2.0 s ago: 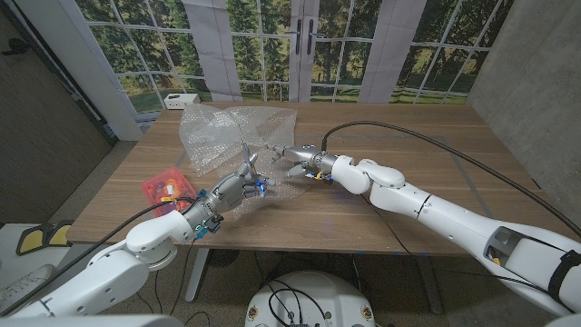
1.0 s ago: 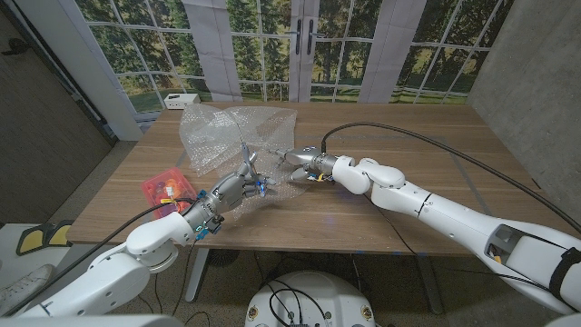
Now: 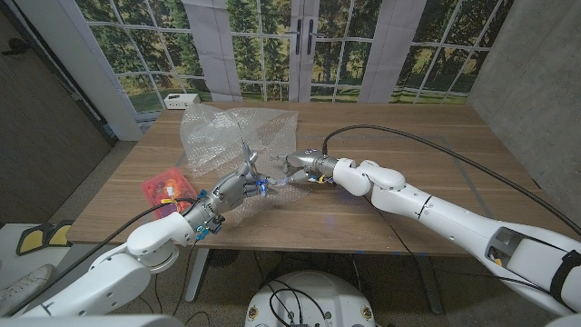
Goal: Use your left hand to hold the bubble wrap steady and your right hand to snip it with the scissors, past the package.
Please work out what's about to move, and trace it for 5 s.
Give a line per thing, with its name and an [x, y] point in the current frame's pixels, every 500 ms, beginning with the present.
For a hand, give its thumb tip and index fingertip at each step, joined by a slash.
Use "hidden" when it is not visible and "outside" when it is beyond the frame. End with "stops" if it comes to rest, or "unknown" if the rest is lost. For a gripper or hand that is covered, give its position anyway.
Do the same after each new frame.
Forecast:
clear bubble wrap sheet: [244, 153] [246, 155] [247, 155] [248, 155] [249, 155] [249, 155] [250, 155] [253, 155] [256, 155] stops
right robot hand: [287, 181]/[271, 155] [286, 176]/[273, 154] [286, 166]/[275, 144] [286, 157]/[278, 134] [286, 150]/[279, 127] [287, 146]/[279, 129] [289, 143]/[280, 133] [291, 144]/[282, 134] stops

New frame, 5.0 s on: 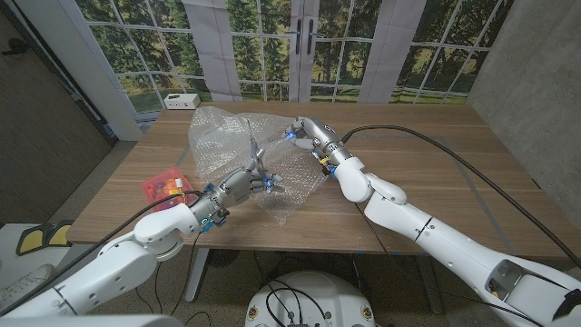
grey and orange scissors: [256, 157] [261, 158] [264, 160] [271, 161] [275, 160] [280, 159] [286, 158] stops
left robot hand: [262, 150]/[274, 176] [266, 152]/[278, 179] [269, 153]/[281, 181] [273, 152]/[285, 182] [277, 151]/[288, 181] [281, 150]/[292, 180] [286, 149]/[296, 179] stops
right robot hand: [292, 141]/[285, 132] [293, 139]/[286, 131] [293, 138]/[285, 129] [293, 136]/[286, 127] [295, 134]/[288, 125] [297, 131]/[290, 123] [298, 129]/[290, 122] [299, 129]/[291, 122] [300, 131]/[292, 122] stops

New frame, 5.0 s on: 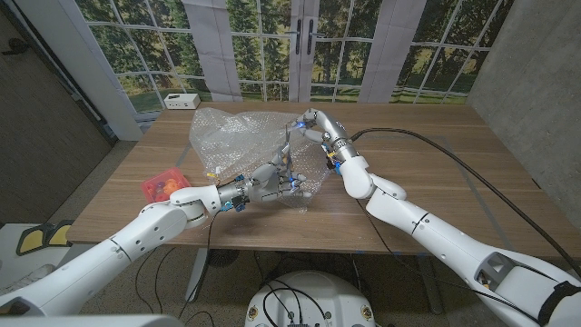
left robot hand: [288, 145]/[299, 176] [287, 144]/[298, 174] [287, 144]/[298, 174] [287, 144]/[298, 174] [287, 144]/[298, 174] [286, 144]/[298, 174] [285, 145]/[298, 174] [285, 146]/[298, 175] [289, 152]/[298, 176] [298, 161]/[298, 177] [299, 164]/[298, 176]

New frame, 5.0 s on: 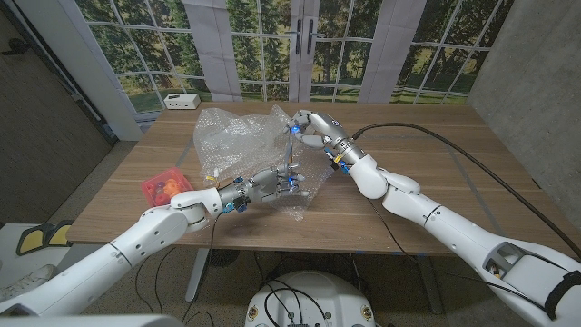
right robot hand: [300, 138]/[290, 124] [300, 140]/[289, 125] [299, 142]/[286, 120] [298, 143]/[283, 114] [298, 144]/[283, 111] [298, 144]/[284, 113] [298, 144]/[284, 114] [297, 144]/[285, 116] [297, 144]/[285, 117] stops

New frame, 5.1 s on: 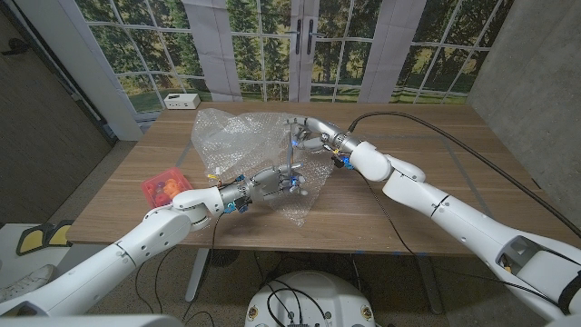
right robot hand: [299, 145]/[288, 121] [300, 145]/[290, 125] [300, 146]/[290, 128] [300, 146]/[292, 129] [300, 143]/[295, 128] [301, 143]/[297, 127] [302, 143]/[299, 128] stops

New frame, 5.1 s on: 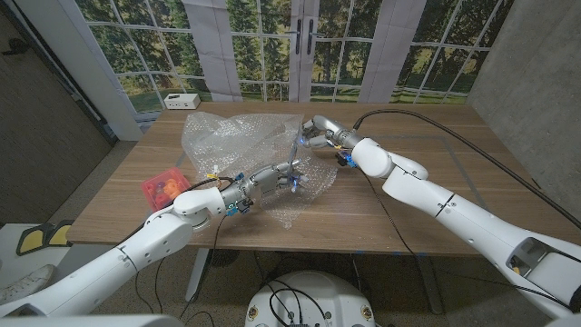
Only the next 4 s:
grey and orange scissors: [294, 153] [297, 154] [300, 152] [304, 145] [305, 140] [302, 141] [296, 139] [290, 137] [285, 135]
left robot hand: [299, 162]/[300, 175] [300, 166]/[300, 175] [302, 166]/[301, 171] [303, 162]/[303, 165] [303, 161]/[304, 163] [301, 161]/[303, 163] [296, 158]/[299, 161] [290, 155]/[294, 158] [286, 153]/[290, 156]

